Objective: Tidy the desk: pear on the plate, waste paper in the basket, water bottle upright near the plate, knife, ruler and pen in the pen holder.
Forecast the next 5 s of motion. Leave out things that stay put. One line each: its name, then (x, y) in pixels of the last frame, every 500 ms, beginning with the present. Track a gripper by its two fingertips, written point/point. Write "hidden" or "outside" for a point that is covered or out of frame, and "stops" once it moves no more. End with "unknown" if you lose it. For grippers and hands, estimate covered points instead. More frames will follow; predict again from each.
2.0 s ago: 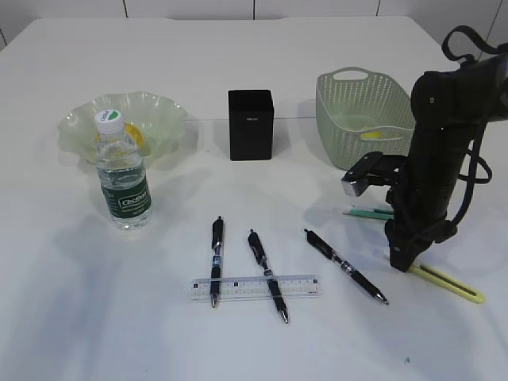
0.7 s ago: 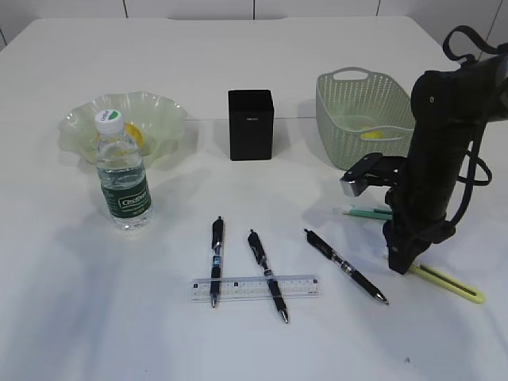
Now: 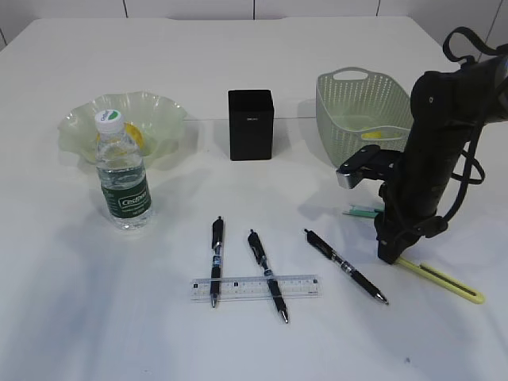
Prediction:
yellow utility knife: (434, 276) (434, 276) (434, 276) (434, 276) (434, 276) (434, 276) (434, 276) (434, 277) (426, 271) (412, 262) (392, 249)
robot's right gripper: (388, 259)/(397, 244) (389, 263)/(398, 249) (401, 269)/(410, 254) (403, 270)/(411, 255) (405, 267)/(410, 257) (400, 267)/(406, 259) (402, 266)/(408, 258) (403, 264)/(406, 258) (398, 262)/(402, 256) (382, 245)/(387, 240) (367, 237)/(372, 233)

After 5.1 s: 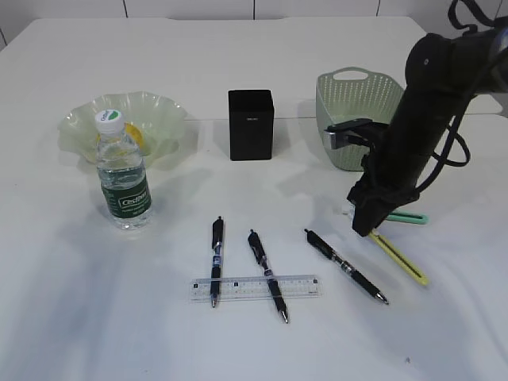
yellow utility knife: (388, 247) (357, 209) (332, 167) (304, 119) (292, 83) (285, 65) (273, 56) (262, 45) (251, 49) (247, 58) (248, 67)
robot's right gripper: (361, 230)/(367, 226) (332, 187)/(338, 185) (313, 146)/(318, 144) (288, 96)/(294, 93) (280, 57)/(285, 54) (277, 39)/(283, 36) (263, 32)/(269, 29) (262, 25)/(269, 22) (244, 36)/(250, 33) (240, 43)/(246, 40) (240, 43)/(247, 39)

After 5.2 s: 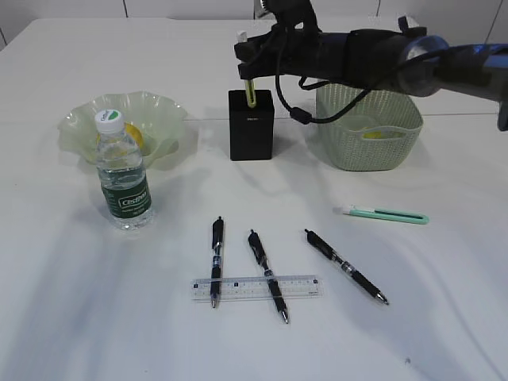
yellow utility knife: (248, 70) (248, 82) (248, 84) (249, 86) (249, 118) (242, 117) stops
robot's right gripper: (240, 51)/(247, 48) (241, 62)/(248, 58) (241, 66)/(248, 63) (243, 66)/(250, 63) (243, 66)/(252, 63) (243, 66)/(253, 63) (244, 62)/(255, 60) (245, 64)/(256, 65) (242, 59)/(253, 60) (255, 85)/(266, 87) (263, 89)/(274, 89)

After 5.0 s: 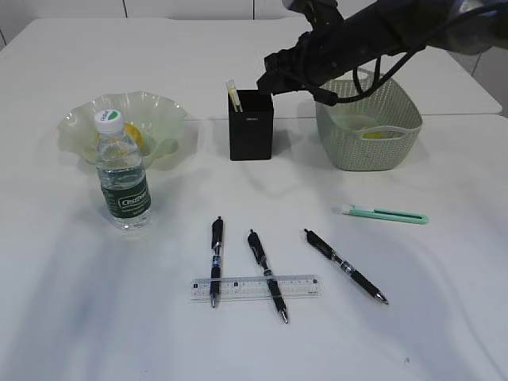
robot's right gripper: (262, 89)/(273, 89) (287, 103)/(298, 101) (316, 118)/(327, 114) (346, 120)/(356, 113) (356, 111)/(370, 106) (362, 116)/(377, 113) (365, 137)/(380, 134) (375, 136)/(390, 131) (380, 134)/(396, 130) (386, 140)/(400, 134) (393, 175)/(403, 166)

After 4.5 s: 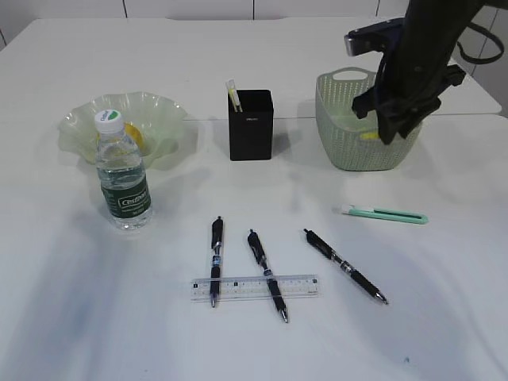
robot's right gripper: (386, 139)/(401, 133) (392, 175)/(403, 166) (399, 173)/(408, 163) (399, 175)/(400, 163) (387, 178)/(388, 167) (386, 179)/(387, 166) (388, 182)/(391, 163) (380, 184)/(380, 165) (378, 201)/(373, 183) (371, 215)/(366, 197) (364, 216)/(360, 198)

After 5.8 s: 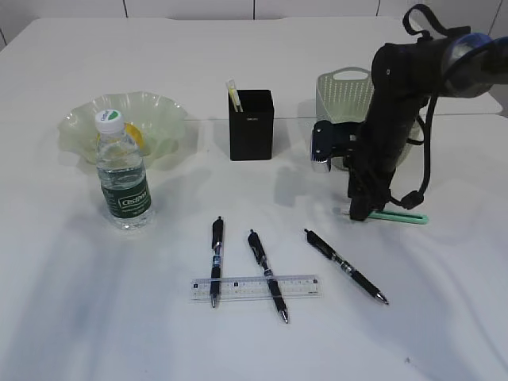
robot's right gripper: (358, 215)/(356, 197) (367, 216)/(365, 198) (363, 216)/(362, 198) (360, 214)/(359, 196) (355, 215)/(355, 198) (359, 222)/(358, 204) (364, 224)/(363, 206) (364, 222)/(363, 209) (364, 219)/(363, 211) (362, 218)/(361, 211) (359, 219)/(360, 213)

